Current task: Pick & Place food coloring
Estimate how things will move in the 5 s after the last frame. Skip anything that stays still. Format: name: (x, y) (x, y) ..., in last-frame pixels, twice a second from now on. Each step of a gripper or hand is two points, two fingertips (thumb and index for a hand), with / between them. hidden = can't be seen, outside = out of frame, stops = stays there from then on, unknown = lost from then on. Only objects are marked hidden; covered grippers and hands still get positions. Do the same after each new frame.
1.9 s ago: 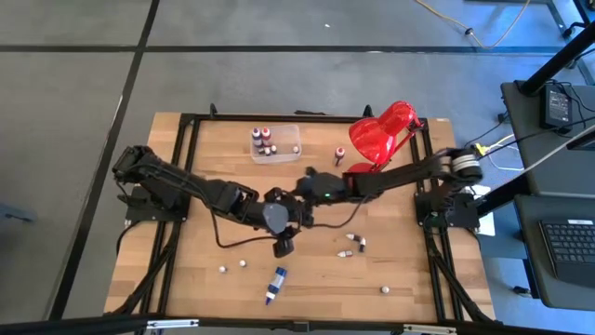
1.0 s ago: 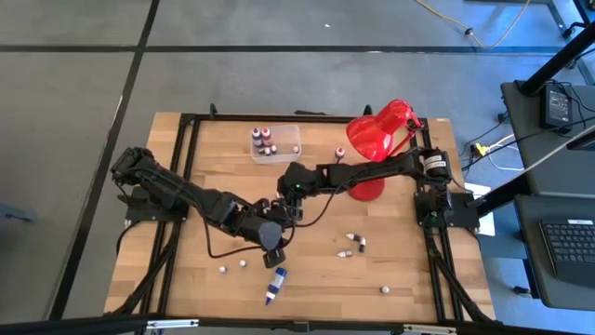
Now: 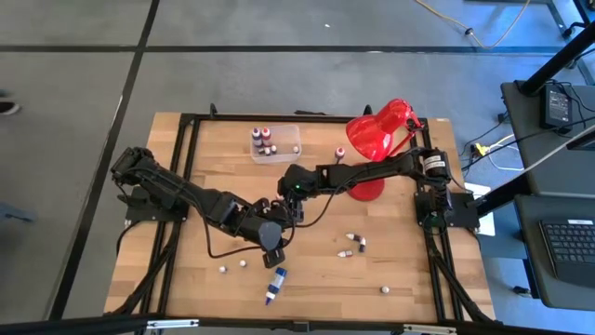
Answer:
large red food coloring bottle: (281, 205) (281, 203) (281, 203) hidden hidden hidden hidden hidden hidden (270, 221) (268, 223)
robot's left gripper: (285, 232)/(287, 240) (284, 232)/(287, 240) (286, 231)/(288, 239) (291, 226)/(295, 235) (293, 211)/(298, 225) (280, 186)/(292, 194) (276, 190)/(287, 195) (280, 195)/(291, 202) (280, 201)/(288, 207) (277, 209)/(277, 210) (275, 221)/(275, 222)
robot's right gripper: (279, 206)/(280, 192) (281, 205)/(283, 189) (291, 201)/(293, 183) (319, 217)/(319, 199) (338, 216)/(340, 198) (340, 206)/(344, 189) stops

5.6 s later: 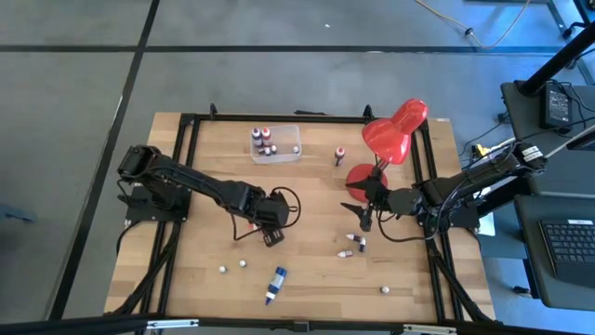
large red food coloring bottle: (265, 226) (267, 228) (268, 228) (268, 228) (269, 228) (270, 228) (270, 228) (270, 226) (270, 226) (276, 223) (295, 209)
robot's left gripper: (273, 218)/(276, 224) (279, 224)/(280, 235) (264, 222)/(264, 232) (258, 218)/(257, 227) (263, 223)/(261, 232) (263, 223)/(262, 232) (265, 222)/(263, 232) (262, 221)/(260, 230) (263, 222)/(262, 228) (265, 220)/(265, 226) (292, 212)/(293, 217)

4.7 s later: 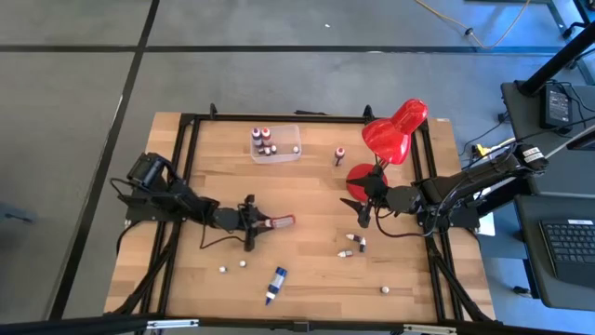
large red food coloring bottle: (280, 221) (305, 201) (297, 163) hidden hidden hidden hidden hidden hidden hidden hidden
human hand: outside outside outside outside outside outside (291, 328)/(280, 322) (289, 330)/(280, 323) (290, 329)/(280, 323) (291, 330)/(280, 326) (280, 331)/(267, 329)
robot's left gripper: (275, 222)/(275, 228) (298, 200)/(300, 206) (281, 157)/(282, 164) (274, 117)/(269, 122) (287, 124)/(280, 124) (289, 123)/(283, 123) (292, 126)/(286, 127) (293, 126)/(286, 127) (293, 127)/(286, 127) (295, 123)/(288, 124) (299, 122)/(289, 124)
robot's right gripper: (340, 198)/(346, 182) (340, 203)/(344, 186) (340, 212)/(342, 194) stops

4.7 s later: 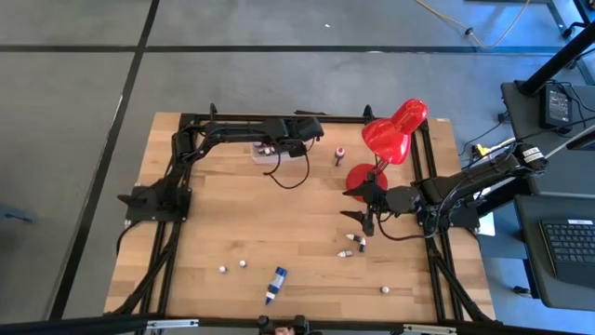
human hand: (292, 330)/(280, 329) (271, 331)/(259, 329) (255, 331)/(243, 329) outside outside outside outside outside outside outside outside
robot's left gripper: (298, 123)/(291, 125) (299, 120)/(287, 123) (301, 114)/(295, 124) (301, 180)/(297, 192) (269, 225)/(276, 233) (248, 256)/(259, 263) (237, 258)/(247, 266) (238, 264)/(248, 272) (239, 263)/(246, 269) (245, 259)/(247, 262) (274, 172)/(276, 175)

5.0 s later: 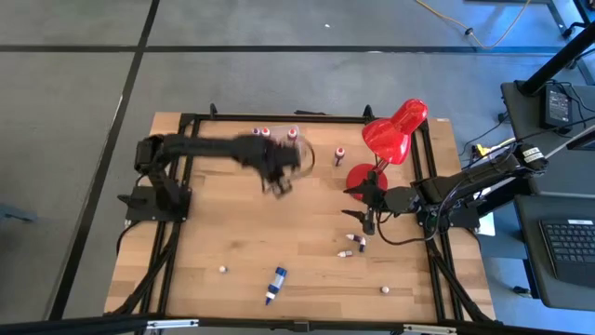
robot's left gripper: (274, 172)/(276, 175) (277, 145)/(279, 148) (279, 151)/(282, 153) (279, 152)/(282, 154) (279, 152)/(282, 154) (277, 151)/(284, 155) (280, 156)/(284, 163) (235, 223)/(243, 230) (215, 260)/(224, 263) (218, 263)/(227, 266) (216, 267)/(224, 269)

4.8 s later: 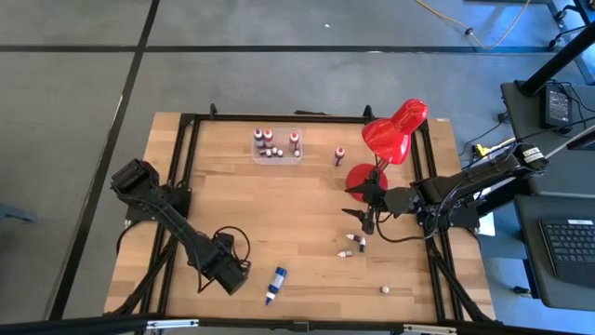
robot's left gripper: (220, 267)/(229, 269) (217, 269)/(226, 272) (219, 270)/(224, 271) (254, 225)/(256, 226) (263, 153)/(265, 155) (258, 150)/(260, 152) (258, 153)/(260, 156) (260, 153)/(264, 156) (261, 146)/(265, 152) (273, 192)/(276, 200) (270, 249)/(274, 257)
robot's right gripper: (341, 209)/(345, 191) (342, 209)/(345, 191) (342, 209)/(345, 191) (341, 208)/(345, 190) (341, 203)/(346, 186) (341, 197)/(348, 180) stops

